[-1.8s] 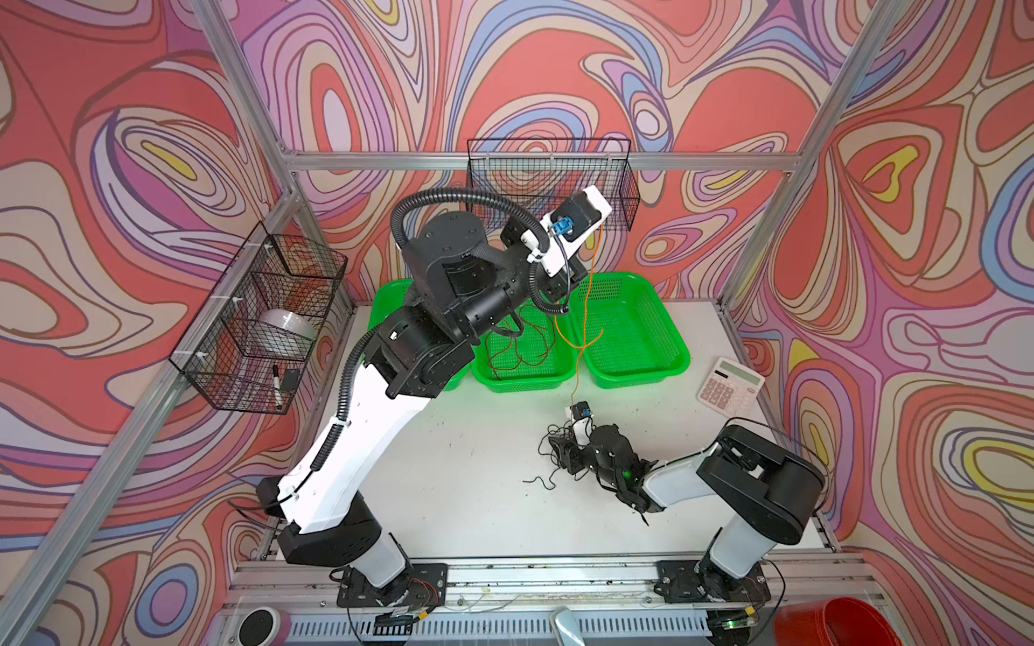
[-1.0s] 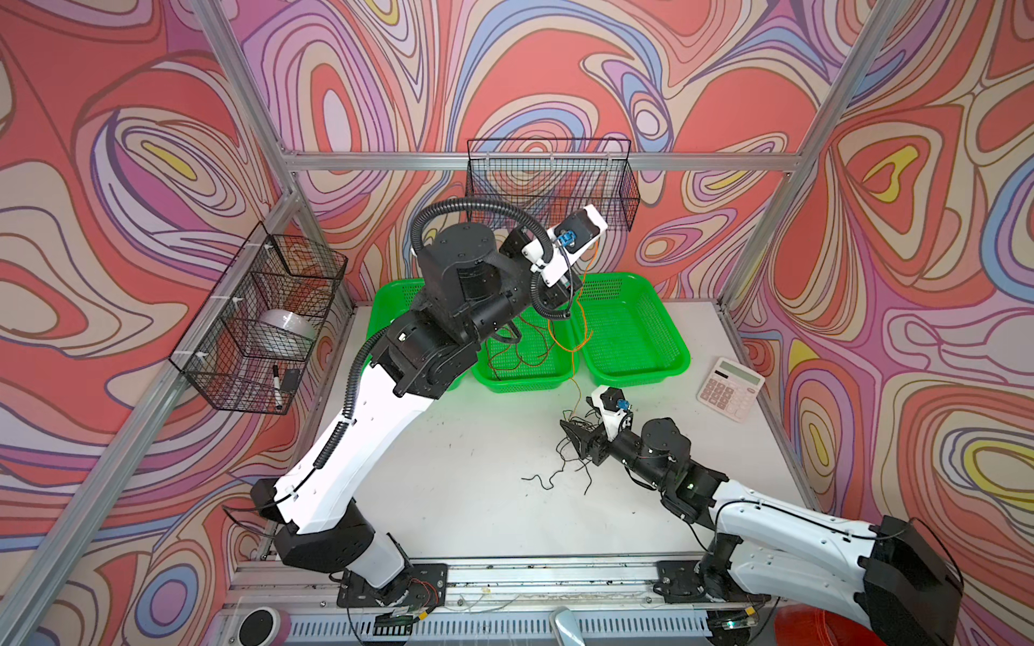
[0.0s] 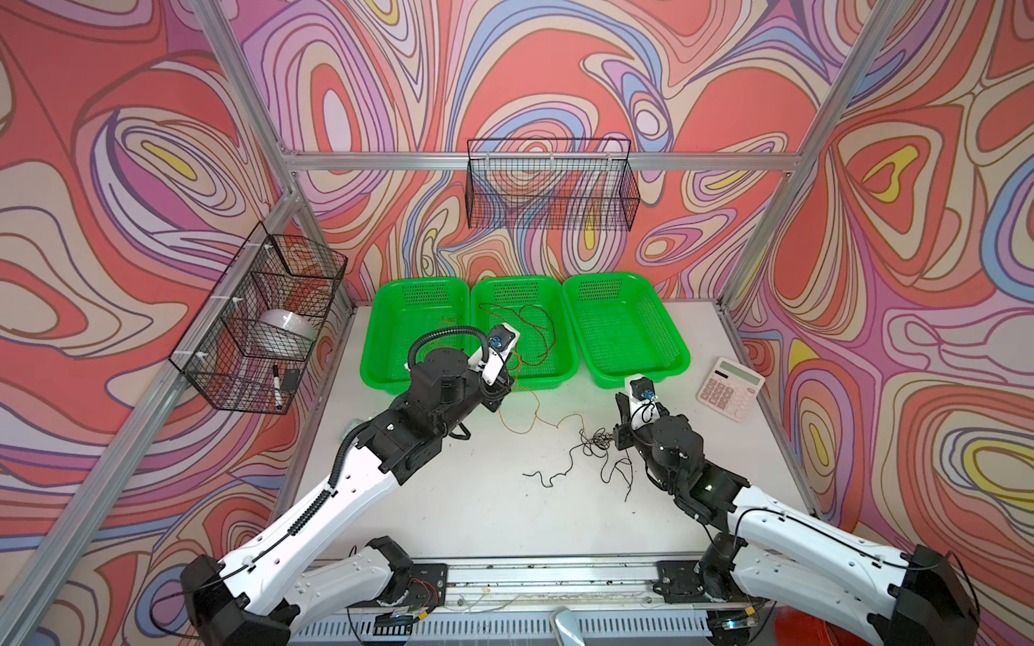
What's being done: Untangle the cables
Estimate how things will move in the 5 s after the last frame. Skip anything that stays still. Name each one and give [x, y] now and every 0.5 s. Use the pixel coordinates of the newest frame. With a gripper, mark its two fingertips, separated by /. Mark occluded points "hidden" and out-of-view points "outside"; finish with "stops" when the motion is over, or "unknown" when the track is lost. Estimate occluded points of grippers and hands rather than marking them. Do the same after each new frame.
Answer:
orange cable: [533, 418] [524, 436] [521, 438] [527, 441] [527, 441] [527, 441] [528, 441] [531, 442] [533, 445] stops
black cable: [609, 452] [614, 454] [607, 444] [607, 441] [611, 442] [615, 443] [616, 441] [607, 437] [595, 436] [583, 435] [582, 434]
robot's left gripper: [508, 352]/[509, 352] [473, 392]/[488, 399] [483, 390]/[507, 414] [549, 411]/[554, 432] [569, 410]/[570, 423] [577, 411]/[578, 425] [584, 423]/[584, 424] [573, 413]/[573, 414] [568, 414]/[568, 415] [567, 410]/[567, 411] [576, 405]/[577, 406]
robot's right gripper: [617, 395]/[617, 395] [605, 393]/[605, 393] [592, 379]/[592, 379] [596, 375]/[596, 375] [599, 379]/[599, 379] [601, 376]/[602, 375] [603, 374]/[603, 374] [648, 373]/[648, 373] [620, 386]/[655, 376] [622, 388]/[661, 375] [592, 418]/[614, 410]

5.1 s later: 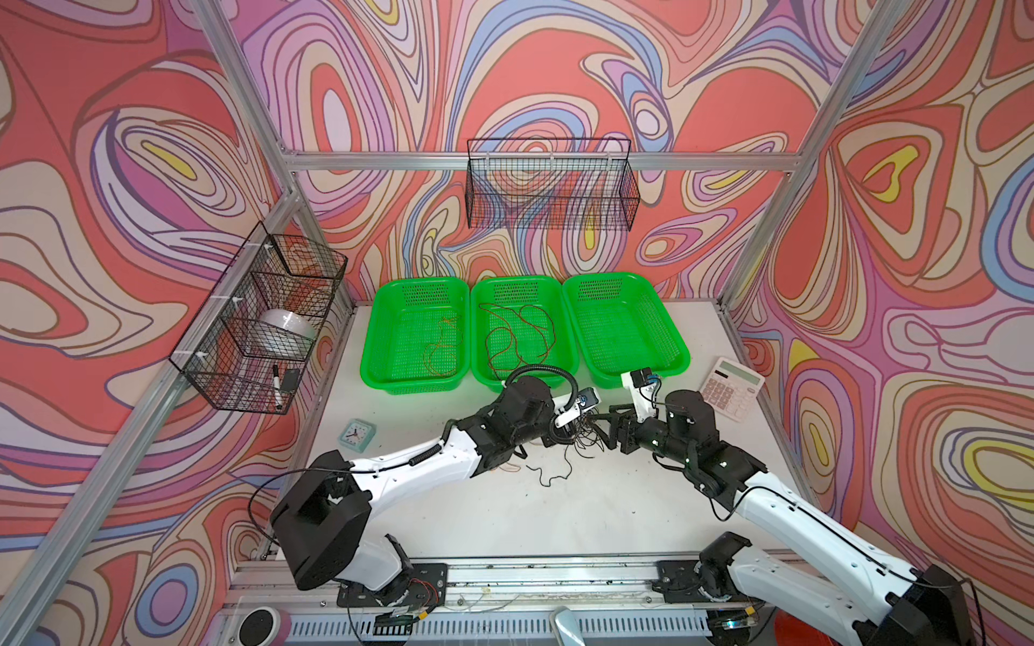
orange cable: [530, 452] [530, 452] [527, 454] [525, 456] [523, 457] [522, 457] [516, 453] [507, 445] stops
black cable: [583, 434] [590, 434] [595, 439] [593, 439] [592, 438] [600, 428] [607, 421] [614, 424] [612, 422] [605, 421] [603, 422]
robot's left gripper: [579, 406]/[579, 407] [589, 411]/[589, 412] [588, 412]/[588, 412] [585, 408]/[586, 409] [590, 411]/[590, 412] [598, 396]/[598, 397] [591, 381]/[591, 382] [537, 339]/[538, 340] [532, 365]/[532, 366] [503, 406]/[508, 410] [475, 432]/[507, 442]
robot's right gripper: [587, 418]/[608, 409] [587, 411]/[603, 406] [594, 412]/[614, 406] [600, 419]/[622, 406] [585, 416]/[602, 405] [596, 416]/[601, 414] [603, 421]/[603, 421] [627, 423]/[627, 423] [616, 396]/[642, 396] [602, 406]/[628, 401] [596, 407]/[621, 401]

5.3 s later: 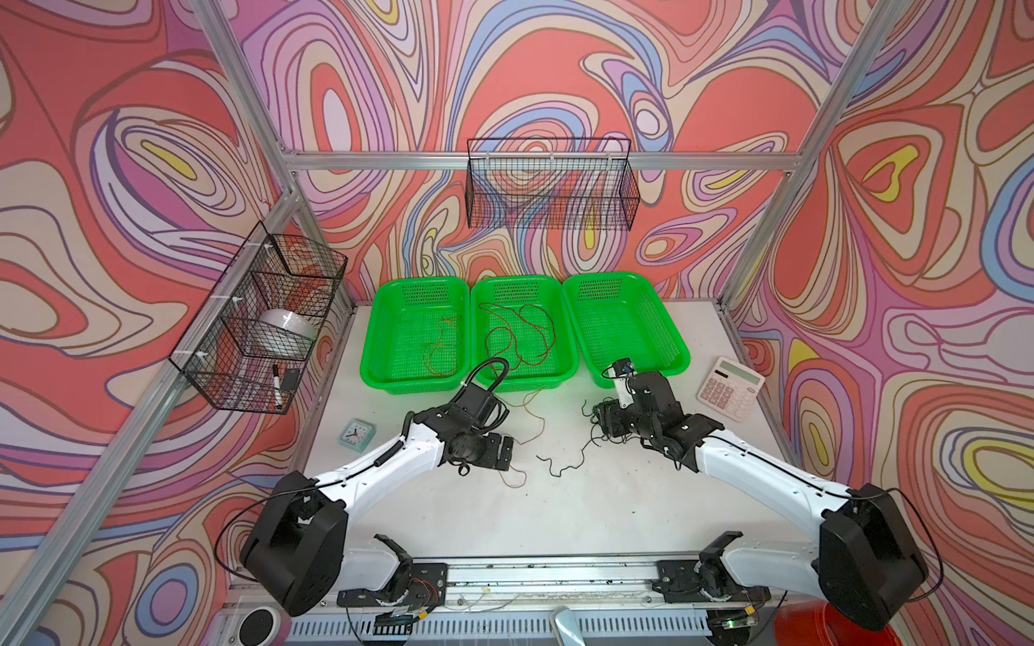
orange cable: [512, 446] [512, 446] [512, 446] [507, 408] [488, 351] [437, 328] [436, 349] stops
robot's left gripper: [470, 451]/[509, 457] [483, 433]/[514, 447] [498, 434]/[509, 440] [499, 382]/[499, 382] [456, 271]/[457, 272] [398, 251]/[399, 251] [406, 324]/[422, 326] [390, 320]/[431, 325] [464, 351]/[489, 367] [553, 427]/[564, 442] [570, 449]/[586, 466]
robot's right gripper: [595, 409]/[619, 402] [594, 408]/[618, 401] [594, 408]/[619, 401] [598, 405]/[623, 398] [595, 403]/[619, 398] [597, 404]/[621, 400] [609, 414]/[634, 413] [609, 426]/[623, 426] [600, 416]/[615, 415] [620, 422]/[639, 422] [631, 428]/[650, 429]

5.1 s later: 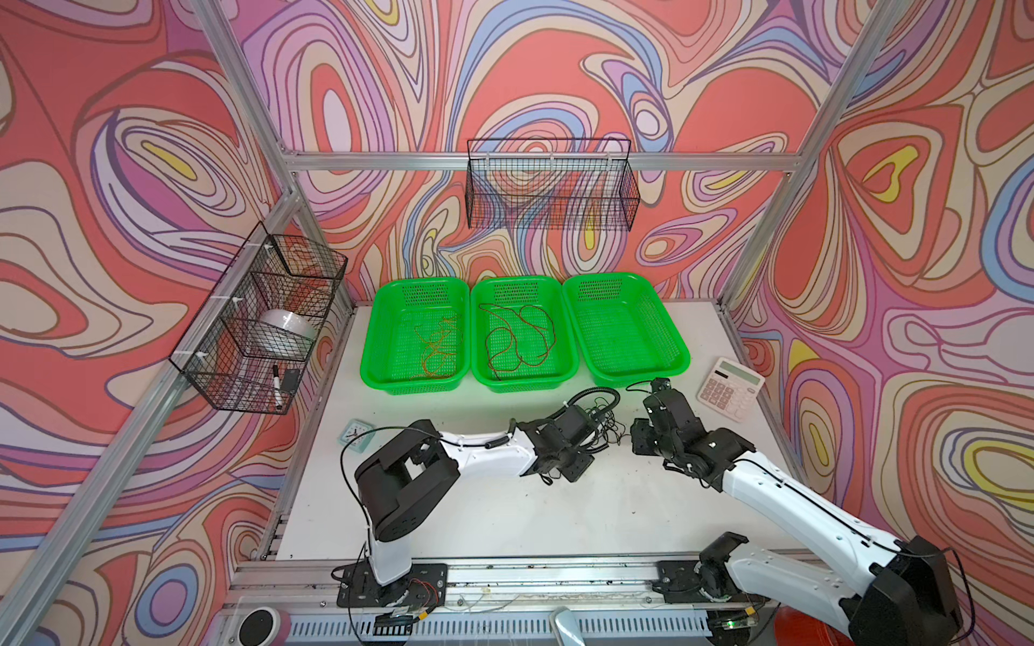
black cable: [582, 444] [582, 444] [586, 442] [589, 437] [591, 416] [594, 364] [565, 346] [548, 356] [567, 350] [583, 363] [588, 354]
black cable: [606, 428] [607, 428] [604, 432] [592, 443] [582, 445] stops
robot's left gripper: [570, 447]/[587, 463] [574, 458]/[578, 461] [574, 436]/[575, 436] [587, 394]/[587, 394] [600, 344]/[600, 345] [592, 257]/[592, 258] [572, 238]/[572, 239] [573, 244]/[574, 244] [580, 253]/[581, 254] [584, 263]/[585, 263] [540, 292]/[541, 293]
robot's right gripper: [632, 429]/[650, 430] [636, 431]/[649, 431] [614, 427]/[633, 422] [583, 414]/[599, 403] [574, 396]/[581, 394] [579, 416]/[582, 416] [580, 407]/[599, 403] [571, 402]/[589, 389] [570, 367]/[589, 351] [554, 344]/[565, 332] [579, 329]/[579, 328]

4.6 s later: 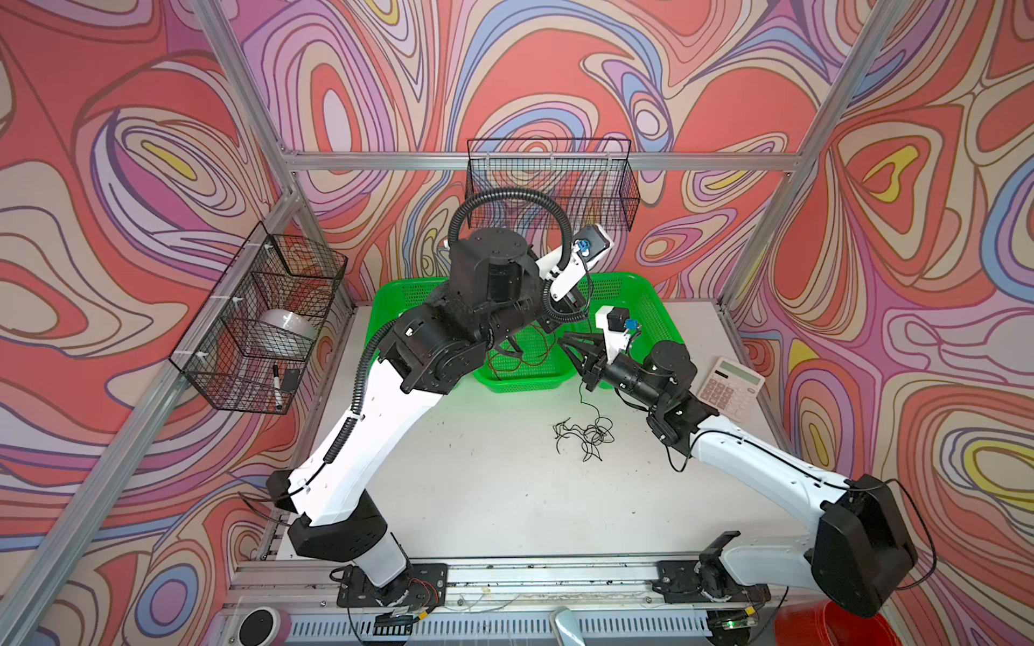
black cable: [586, 365] [589, 352] [610, 336] [610, 328] [609, 331] [613, 338] [611, 347] [613, 351] [618, 352] stops
robot's left gripper: [582, 265]/[583, 266] [526, 302]/[527, 303] [513, 340]/[539, 361] [521, 394]/[541, 413] [520, 398]/[539, 417] [523, 403]/[542, 422] [537, 411]/[555, 431] [541, 410]/[558, 430] [546, 410]/[563, 430] [547, 418]/[564, 437] [549, 420]/[564, 432]
robot's right gripper: [559, 339]/[563, 335] [583, 320]/[583, 320] [598, 270]/[598, 269] [623, 253]/[623, 253] [636, 255]/[636, 255] [646, 301]/[649, 300] [626, 336]/[649, 329] [590, 359]/[606, 347] [590, 342]/[596, 339] [631, 333]/[637, 332] [631, 324]/[653, 322]

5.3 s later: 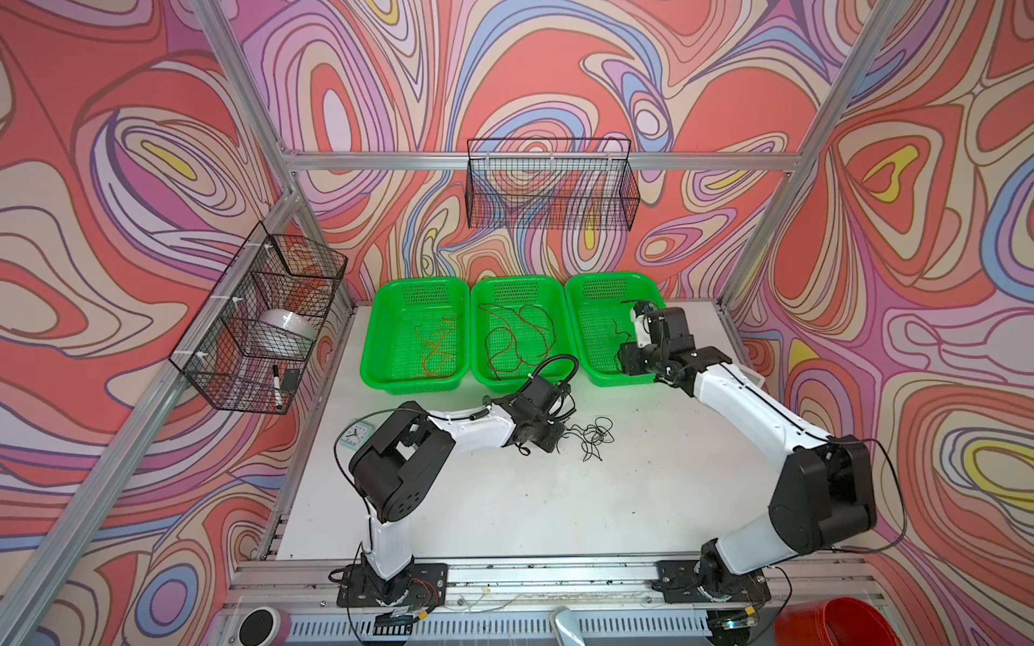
black cable: [583, 438] [583, 442] [580, 447] [576, 452] [579, 446] [580, 446] [579, 450] [580, 447] [597, 419] [584, 446] [575, 464]
robot's left gripper: [549, 429]/[559, 436] [562, 426]/[562, 427] [568, 421]/[568, 421] [565, 414]/[565, 414] [571, 414]/[571, 415] [568, 414]/[568, 414] [570, 407]/[570, 408] [575, 408]/[576, 408] [577, 406]/[578, 407] [569, 398]/[569, 399] [568, 391]/[585, 415]
robot's right gripper: [619, 355]/[642, 352] [607, 399]/[627, 393] [573, 412]/[587, 400] [582, 414]/[596, 400] [581, 403]/[586, 400] [593, 390]/[603, 386] [579, 421]/[594, 407] [592, 386]/[592, 386] [606, 368]/[606, 368] [608, 370]/[608, 370] [605, 350]/[605, 350]

